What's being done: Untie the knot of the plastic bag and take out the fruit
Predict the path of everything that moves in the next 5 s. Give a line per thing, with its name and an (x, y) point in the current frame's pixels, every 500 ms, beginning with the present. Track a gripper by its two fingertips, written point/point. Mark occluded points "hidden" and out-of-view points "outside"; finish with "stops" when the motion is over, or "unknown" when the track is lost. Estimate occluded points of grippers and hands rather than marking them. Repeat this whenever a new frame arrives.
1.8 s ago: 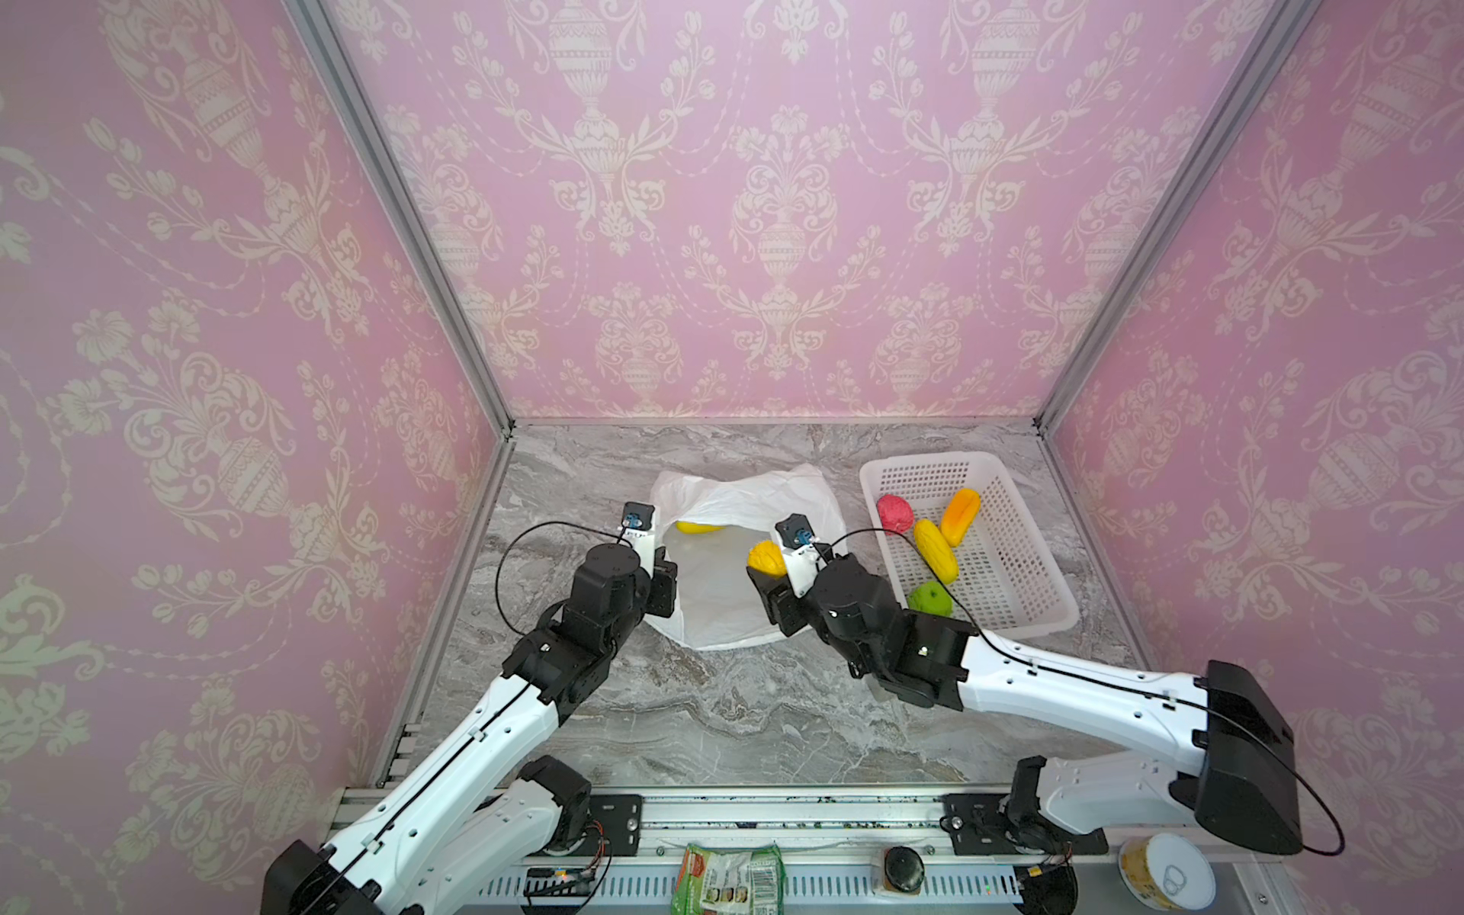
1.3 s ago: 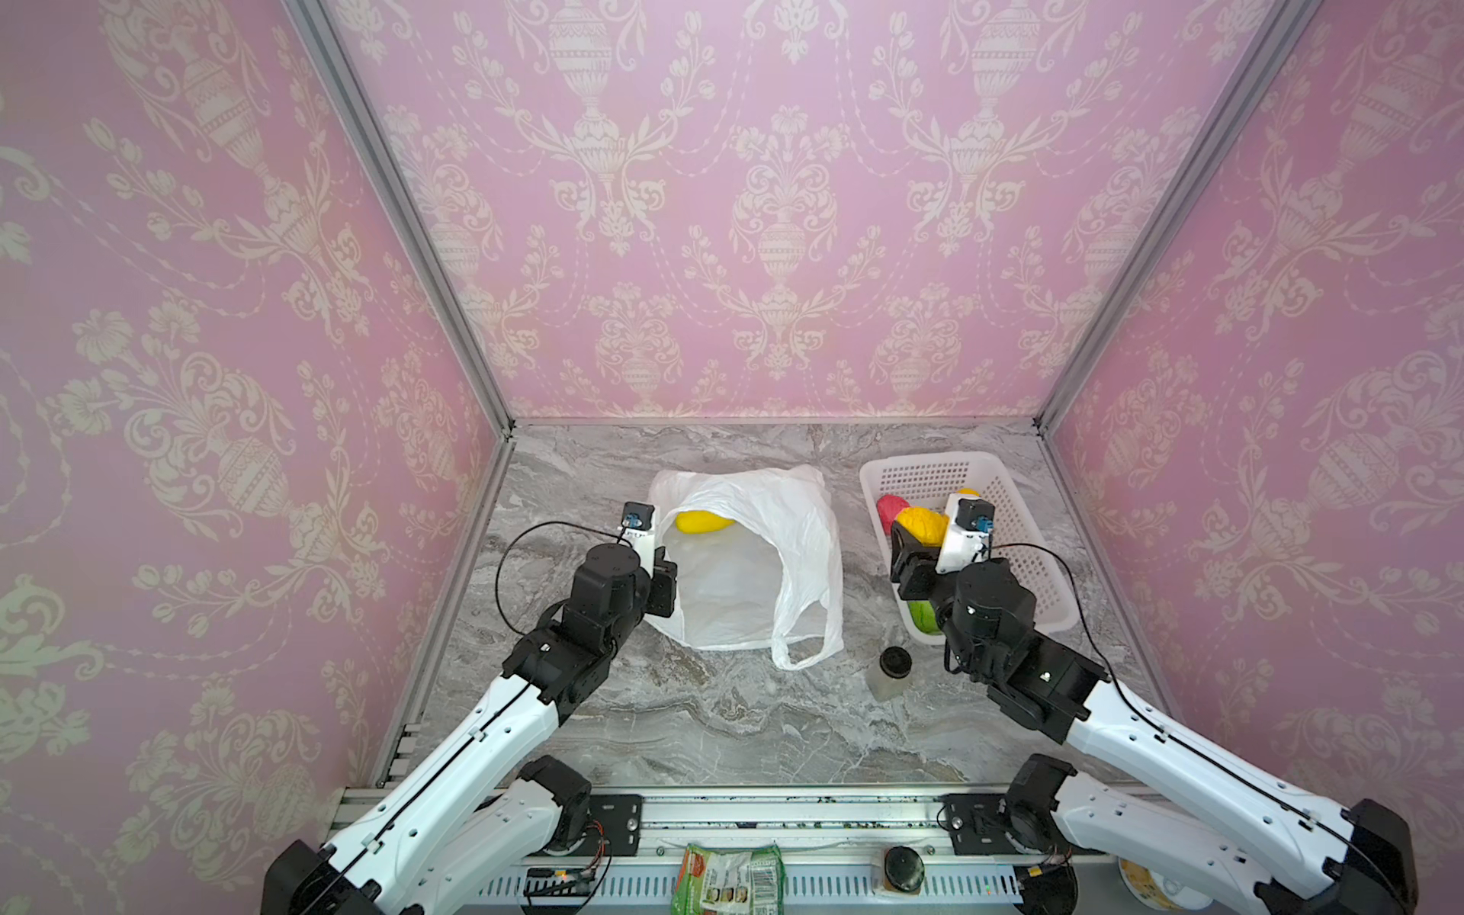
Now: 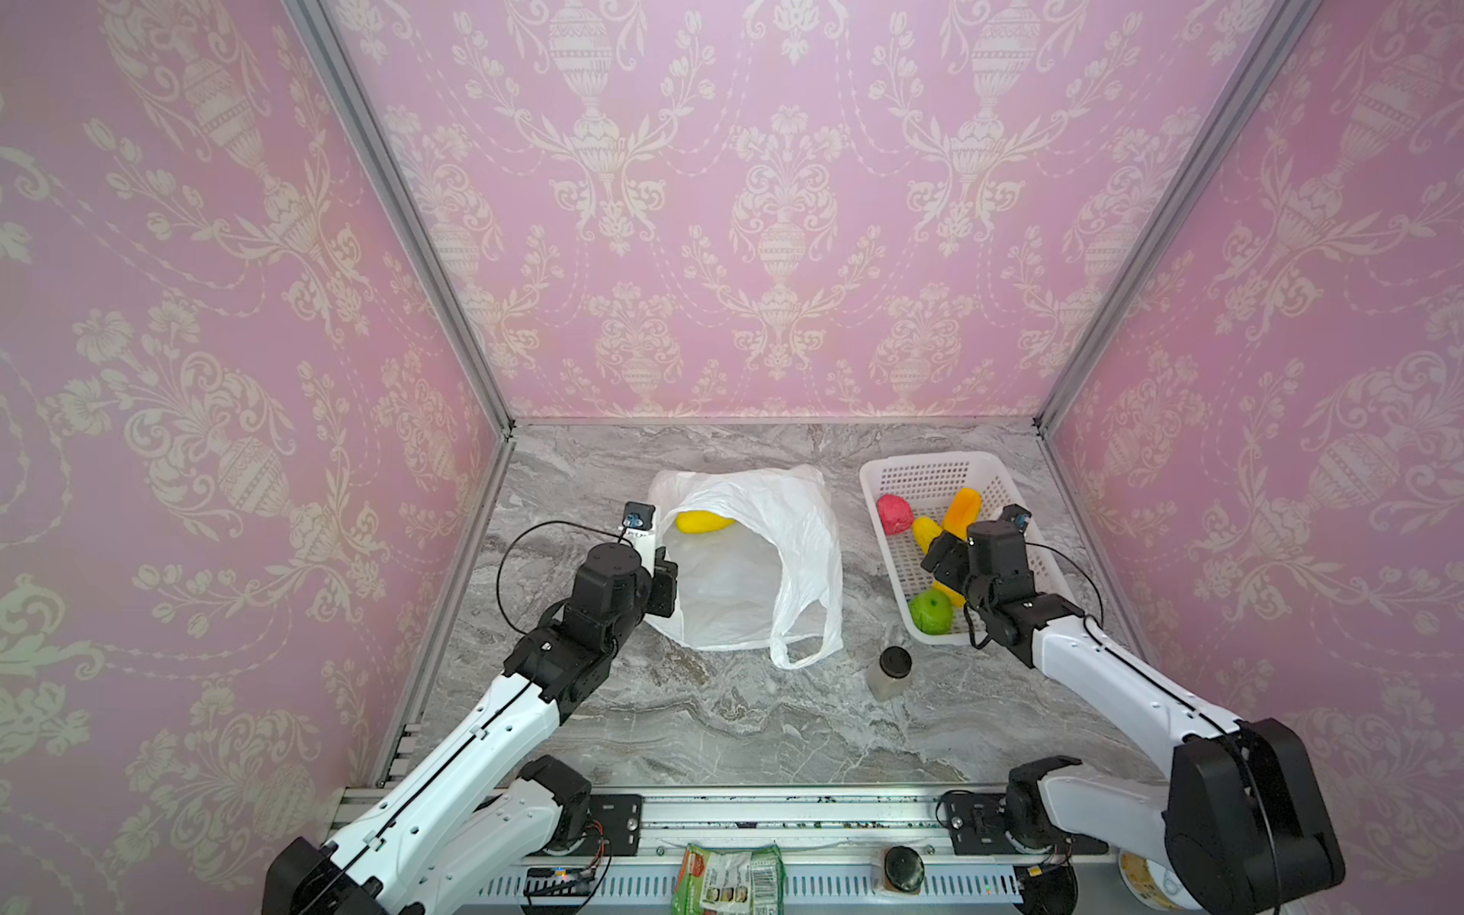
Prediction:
yellow mango: (702, 519) (702, 519) (702, 519) (702, 519) hidden hidden hidden (686, 549) (675, 548) stops
robot's right gripper: (934, 542)/(980, 569) (928, 533)/(974, 550) (797, 568)/(841, 549) (701, 611)/(734, 590) (718, 589)/(747, 579) (754, 569)/(783, 563) (777, 549)/(824, 541) (776, 550)/(828, 539) (750, 549)/(799, 535) (770, 555)/(790, 549) (763, 544)/(774, 541)

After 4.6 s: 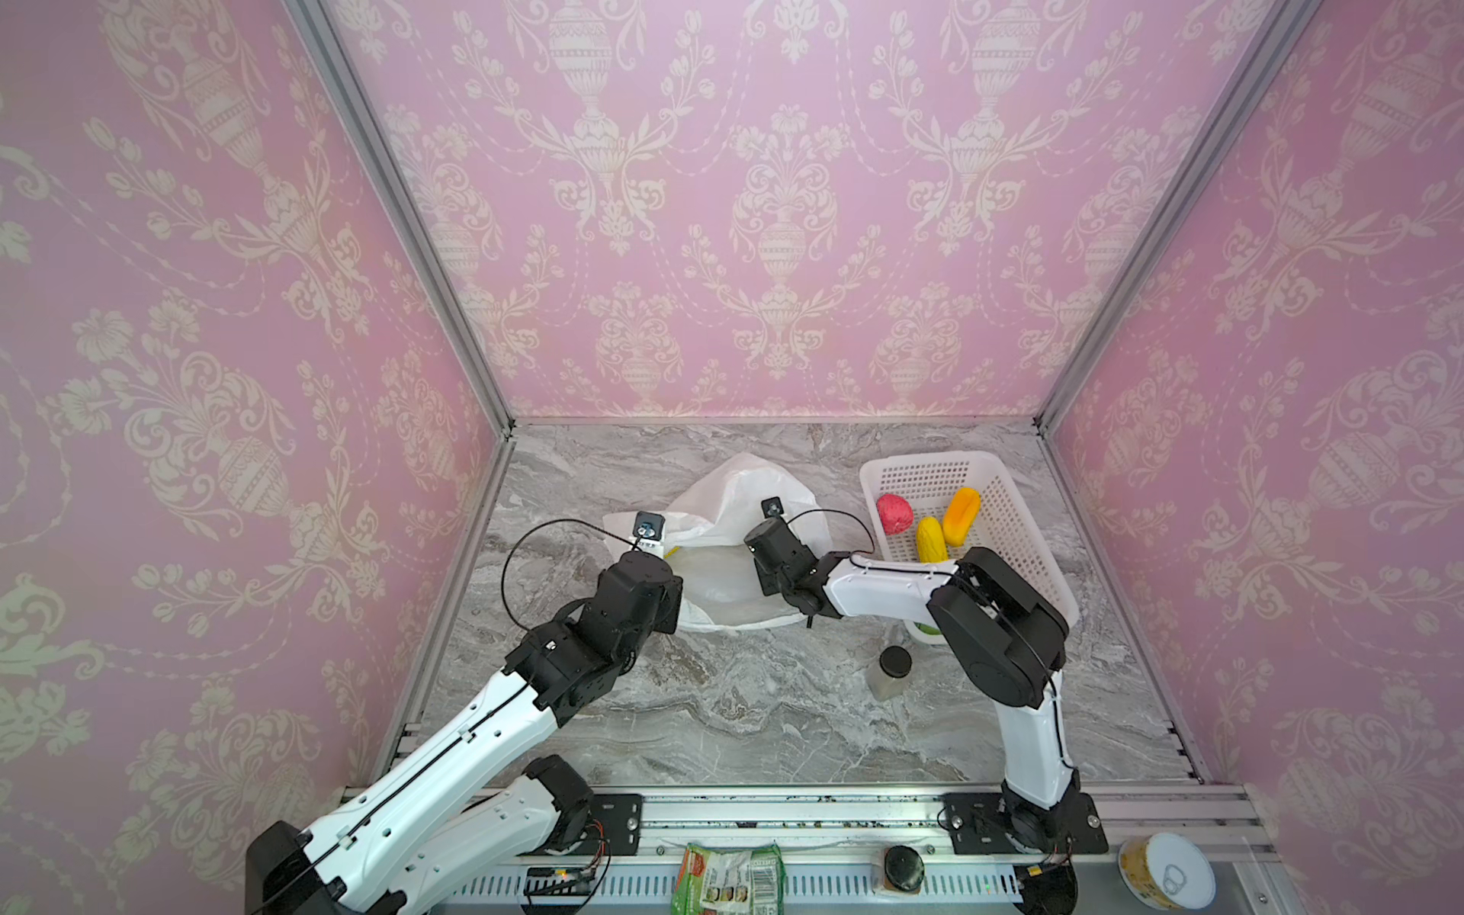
yellow-red peach: hidden (737, 528) hidden hidden (730, 545) (797, 558) (942, 539) (913, 557) stops
robot's right gripper: (772, 557)/(788, 552) (762, 546)/(774, 542) (716, 533)/(765, 521) (716, 526)/(749, 518) (727, 545)/(751, 535) (774, 569)/(795, 552) (935, 539)/(960, 548) (910, 551)/(950, 570) (914, 532)/(961, 550) (850, 554)/(903, 544) (835, 558)/(887, 543)

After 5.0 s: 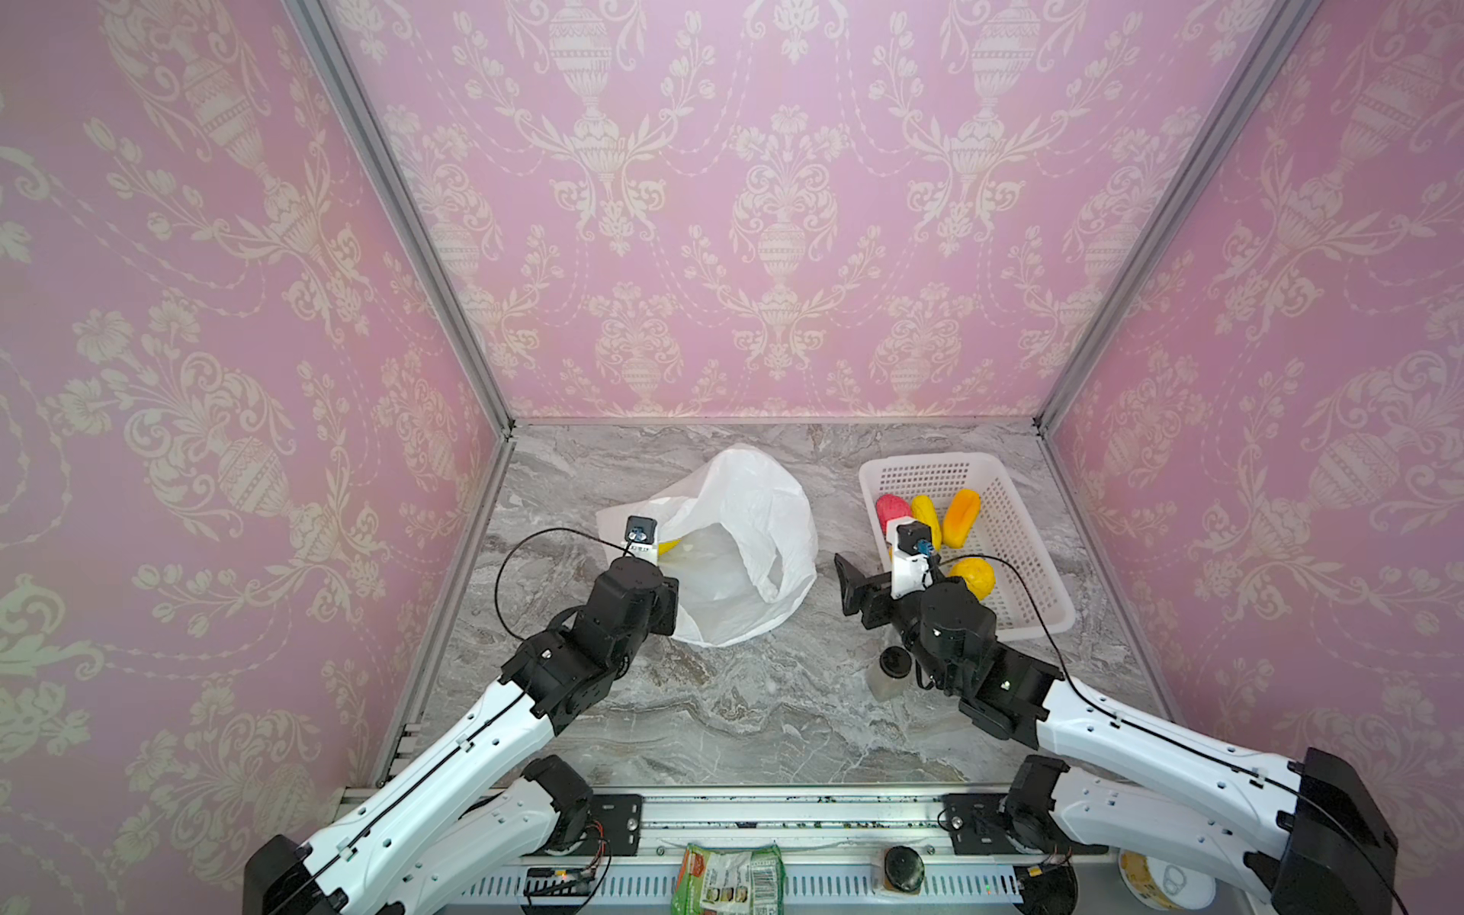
white plastic bag: (723, 544) (722, 544) (721, 544) (720, 544) (718, 544) (717, 544) (709, 544) (693, 550) stops
yellow mango: (666, 542) (666, 542) (666, 542) (666, 542) (665, 542) (660, 540) (659, 535) (657, 534) (654, 544) hidden (702, 522)
robot's left gripper: (657, 571)/(657, 572) (657, 572)/(658, 572) (657, 572)/(658, 572) (654, 570)/(654, 570) (652, 569)/(653, 570) (642, 567)/(643, 567) (644, 555)/(645, 556) (628, 572)/(629, 572) (642, 574)/(642, 574) (683, 578)/(684, 578) (692, 585)/(693, 585)
robot's right gripper: (836, 557)/(889, 543) (726, 625)/(754, 587) (683, 662)/(698, 631) (688, 625)/(706, 603) (684, 631)/(701, 610) (692, 617)/(700, 606) (679, 618)/(686, 610) (635, 607)/(661, 589) (635, 576)/(680, 568) (642, 530)/(678, 545) (641, 521)/(665, 534)

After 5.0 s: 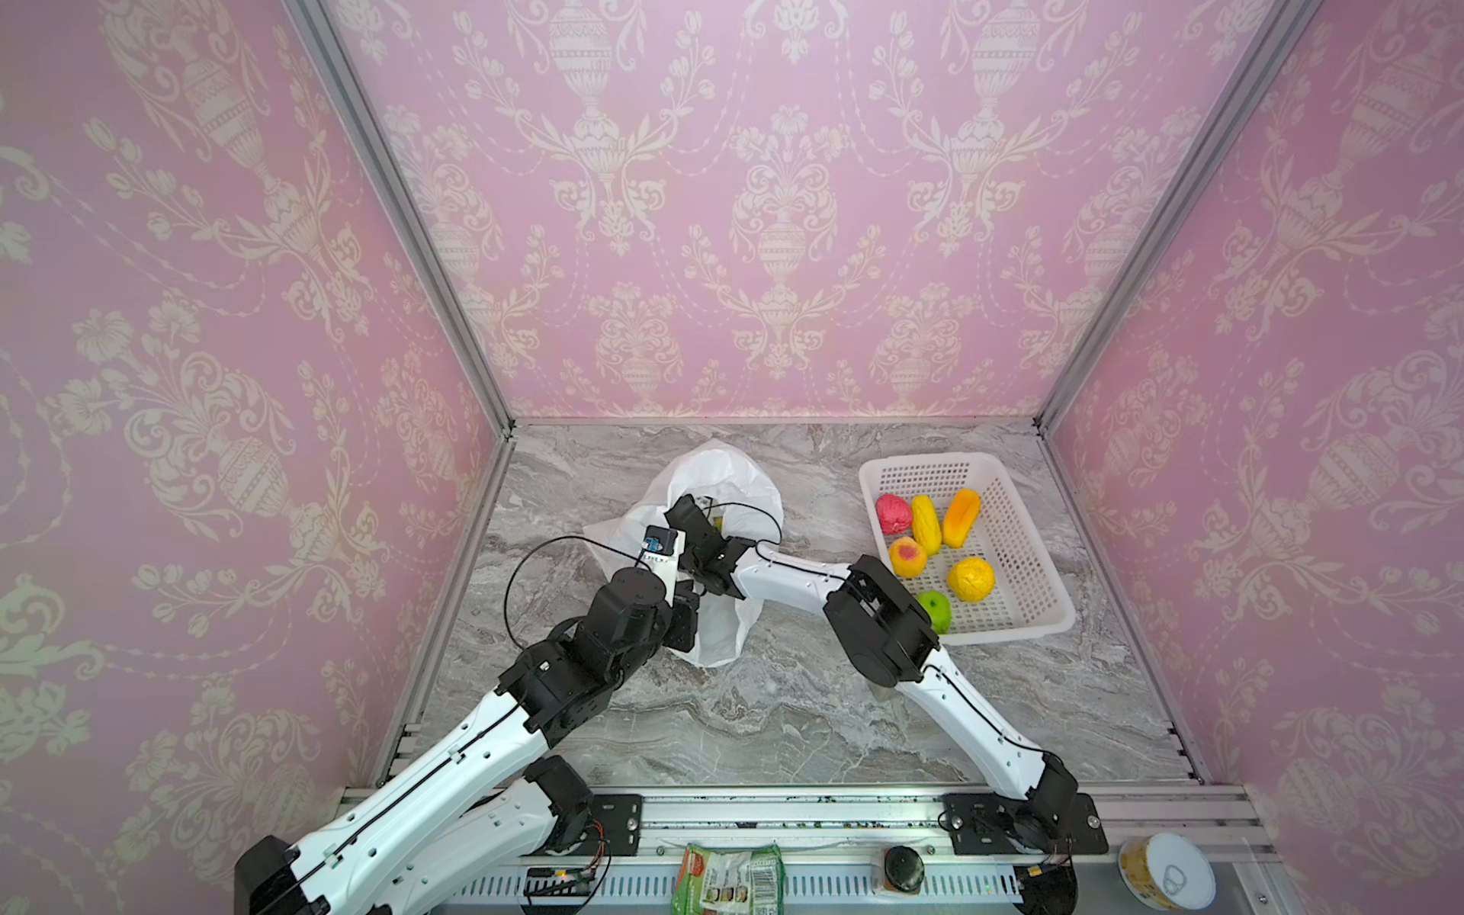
white plastic bag: (695, 549) (723, 563) (723, 560) stops
yellow mango: (702, 522) (700, 570) (679, 592) (733, 575) (898, 520) (948, 553) hidden hidden hidden hidden (943, 565)
robot's left gripper: (692, 585)/(693, 585) (671, 582)/(672, 582) (650, 576)/(651, 576) (645, 572)/(646, 572) (645, 573)/(645, 573) (643, 572)/(644, 572) (644, 573)/(645, 573) (644, 573)/(645, 573) (646, 573)/(646, 573) (647, 574)/(648, 574) (687, 579)/(688, 579)
robot's right gripper: (641, 521)/(665, 534) (692, 567)/(706, 572) (672, 592)/(684, 590) (717, 577)/(729, 571) (905, 519)/(921, 522) (937, 549)/(950, 553) (929, 547)/(954, 555) (928, 527)/(965, 539) (773, 591)/(795, 573) (692, 623)/(708, 605) (724, 573)/(745, 564)

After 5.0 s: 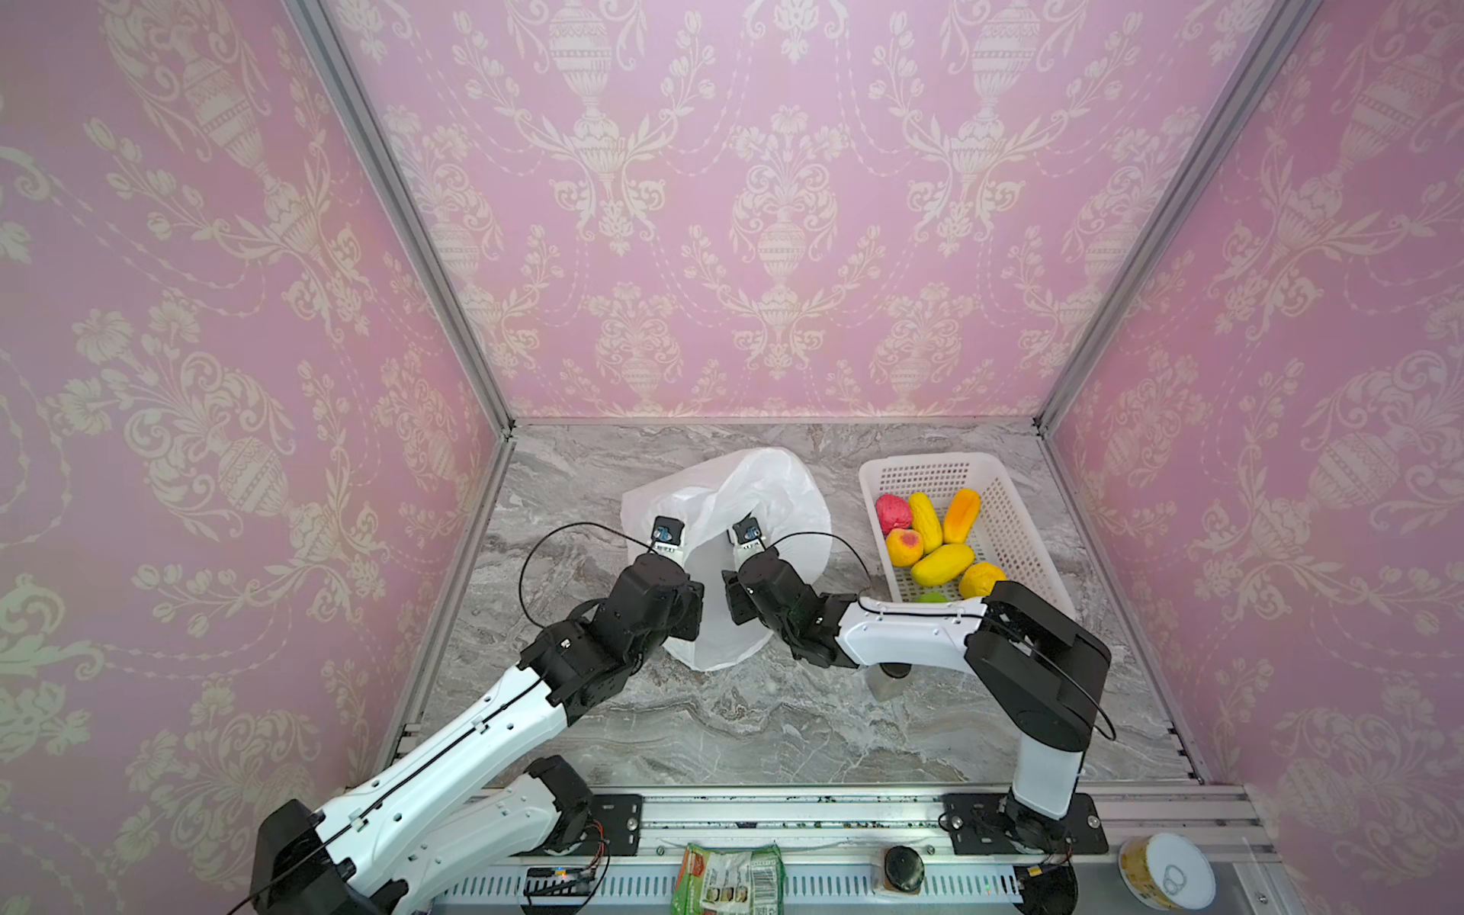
white plastic bag: (730, 551) (741, 549) (745, 547) (744, 545) (748, 541) (746, 548) (766, 542) (745, 553) stops
orange and green fruit: (743, 524) (750, 524) hidden hidden hidden hidden (755, 528) (704, 563) (776, 540) (903, 516) (921, 559)
robot's left gripper: (687, 579)/(688, 579) (708, 579)/(709, 579) (720, 576)/(721, 577) (719, 575)/(719, 575) (720, 577)/(720, 577) (705, 572)/(705, 572) (692, 568)/(693, 568) (645, 531)/(645, 531) stops
robot's right gripper: (724, 573)/(745, 564) (730, 561)/(761, 557) (709, 549)/(737, 552) (742, 529)/(785, 537) (750, 509)/(790, 519) (760, 530)/(784, 534) (751, 523)/(773, 526) (690, 577)/(711, 571) (737, 563)/(756, 548) (913, 522)/(935, 530) (896, 537)/(942, 553)

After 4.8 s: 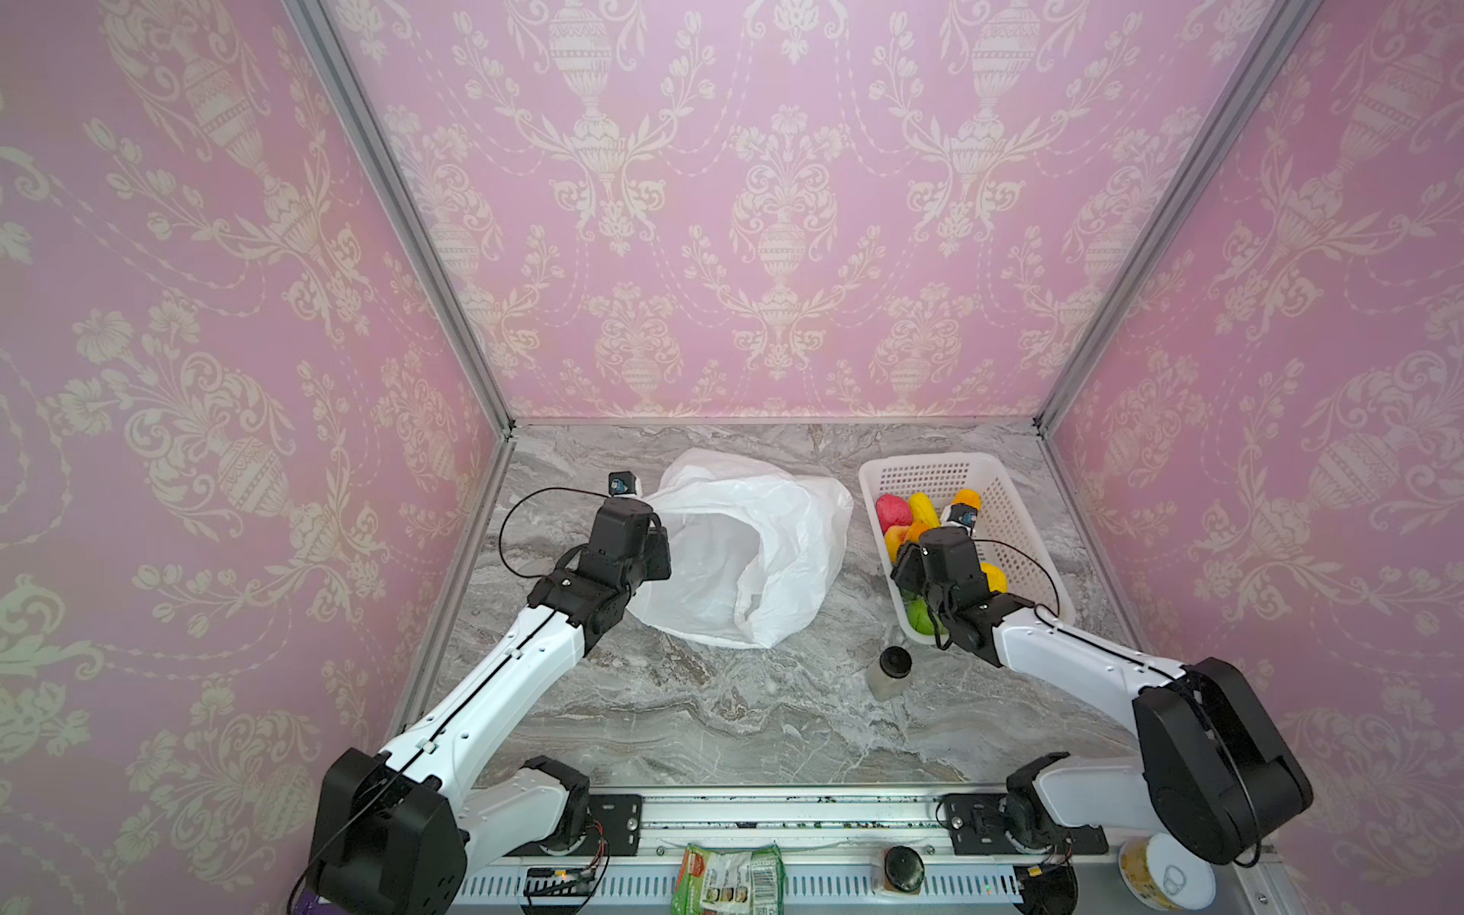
white plastic bag: (739, 549) (736, 549) (729, 542) (701, 510) (704, 487) (707, 495) (693, 524) (700, 490) (647, 522) (634, 508) (646, 518)
white perforated basket: (968, 544) (968, 544) (968, 544) (968, 544) (968, 544) (968, 544) (910, 540) (865, 542) stops
round yellow-orange citrus: (984, 586) (994, 592) (1002, 597) (1002, 597) (1002, 597) (1002, 597) (949, 590) (899, 597) stops
yellow-red peach: (901, 542) (901, 542) (901, 542) (901, 542) (901, 542) (901, 542) (851, 538) (814, 535) stops
yellow mango: hidden hidden (965, 574) (965, 574) (965, 574) (965, 574) (915, 570) (869, 572) stops
orange and green fruit: (920, 556) (922, 565) (924, 572) (924, 572) (924, 572) (924, 572) (871, 570) (828, 565) stops
red fruit: (894, 512) (894, 512) (894, 512) hidden hidden (894, 512) (844, 508) (812, 503) stops
slender yellow fruit: (924, 519) (924, 519) (924, 519) (924, 519) (924, 519) (924, 519) (876, 515) (844, 515) stops
oblong orange fruit: (961, 515) (961, 515) (961, 515) (961, 515) (961, 515) (961, 515) (913, 510) (878, 515) stops
green apple: (929, 613) hidden hidden (931, 613) (931, 613) (931, 613) (878, 608) (823, 604) stops
robot's left gripper: (647, 536)/(647, 536) (644, 533)/(645, 533) (630, 539)/(630, 539) (660, 540)/(660, 540) (687, 512)/(704, 512) (637, 487)/(697, 484) (635, 530)/(692, 524) (662, 497)/(716, 491) (634, 519)/(692, 514) (613, 508)/(673, 519) (559, 516)/(629, 511)
robot's right gripper: (900, 548)/(932, 560) (826, 537)/(881, 533) (789, 533)/(817, 530) (773, 464)/(791, 466) (904, 411)/(946, 425) (1016, 509)/(1057, 536) (949, 507)/(980, 524) (909, 503)/(949, 519) (948, 497)/(997, 518) (949, 505)/(997, 526) (912, 498)/(963, 507)

